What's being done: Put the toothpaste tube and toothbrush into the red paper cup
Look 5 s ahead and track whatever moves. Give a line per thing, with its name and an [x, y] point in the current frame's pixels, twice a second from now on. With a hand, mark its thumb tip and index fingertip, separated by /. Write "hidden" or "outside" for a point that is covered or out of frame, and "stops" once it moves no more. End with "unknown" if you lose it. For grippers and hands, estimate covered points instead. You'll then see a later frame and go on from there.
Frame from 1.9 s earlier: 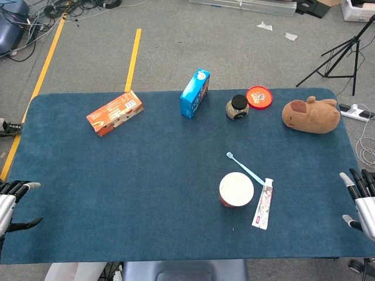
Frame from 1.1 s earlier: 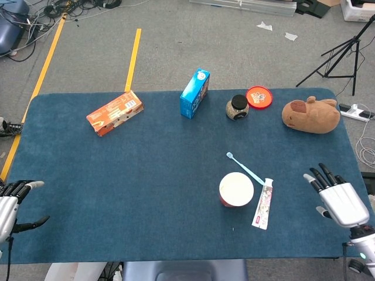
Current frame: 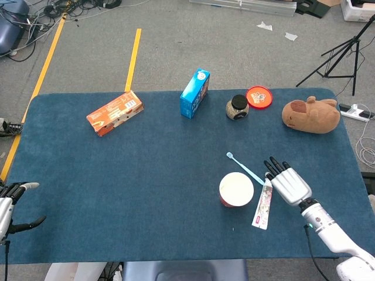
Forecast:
white and pink toothpaste tube: [264, 204] [264, 204] [264, 204] [263, 204] [266, 202] [271, 198] stops
right robot hand: [281, 194]/[266, 174] [274, 194]/[261, 179] [271, 194]/[259, 181] [269, 194]/[257, 183] [273, 193]/[264, 182] [281, 190]/[272, 178] [297, 184]/[289, 169] [291, 188]/[277, 170] [282, 192]/[268, 176] [277, 194]/[265, 179] [277, 192]/[267, 178]

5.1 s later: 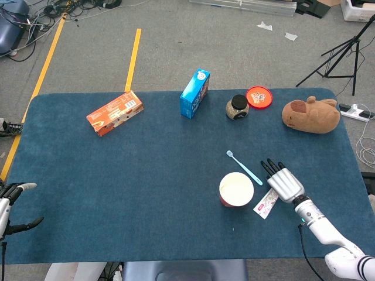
right robot hand: [277, 191]/[268, 178] [281, 188]/[274, 175] [292, 178]/[285, 164] [288, 187]/[276, 171] [279, 201]/[264, 182] [279, 205]/[264, 185] [277, 206]/[262, 188] [275, 205]/[261, 190] [274, 205]/[261, 190] stops

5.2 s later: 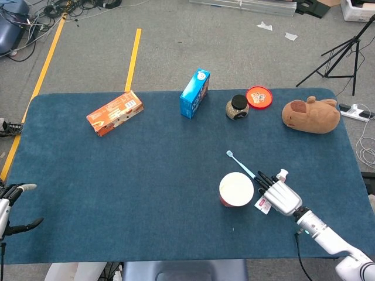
white and pink toothpaste tube: [272, 192] [274, 191] [278, 188] [279, 188] [279, 187] [281, 184] [282, 184] [272, 189] [259, 192] [252, 191] [253, 191]
right robot hand: [271, 203]/[260, 190] [275, 203]/[264, 188] [285, 200]/[275, 183] [290, 201]/[278, 181] [293, 200]/[281, 179] [296, 199]/[284, 178] [299, 200]/[286, 178] [291, 207]/[277, 183] [277, 208]/[262, 185] [269, 205]/[254, 184] [270, 205]/[255, 183]

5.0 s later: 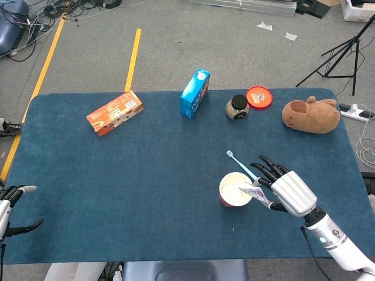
white and pink toothpaste tube: [253, 191] [250, 188] [243, 186] [238, 188] [233, 189] [229, 190] [227, 194] [233, 197] stops
left robot hand: [43, 220]/[36, 188] [43, 220]/[36, 188] [41, 220]/[35, 187] [39, 219]/[32, 187] stops
right robot hand: [270, 205]/[255, 183] [267, 200]/[254, 178] [258, 196]/[245, 175] [249, 197]/[238, 176] [243, 197]/[230, 177] [238, 198]/[224, 179] [237, 199]/[224, 181] [240, 199]/[227, 180] [254, 185]/[247, 173] [270, 169]/[265, 158] [273, 170]/[266, 157]

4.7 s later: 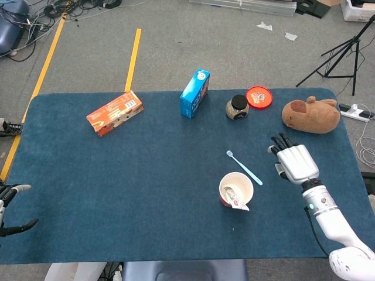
right robot hand: [277, 165]/[269, 151] [271, 173]/[264, 161] [263, 180]/[256, 168] [259, 184]/[252, 173] [257, 185]/[251, 175] [260, 185]/[254, 176] [270, 177]/[265, 166] [271, 181]/[265, 171] [270, 183]/[264, 173] [268, 182]/[262, 172] [267, 177]/[260, 160]

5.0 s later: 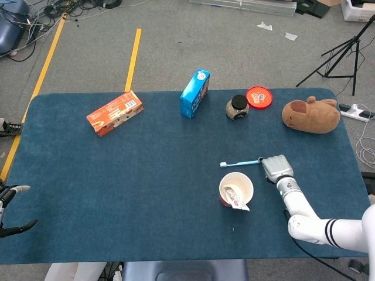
right robot hand: [267, 177]/[260, 160] [264, 169]/[258, 152] [257, 162]/[250, 139] [252, 164]/[247, 143] [250, 166]/[245, 148] [248, 168]/[243, 151] [246, 168]/[241, 153] stops

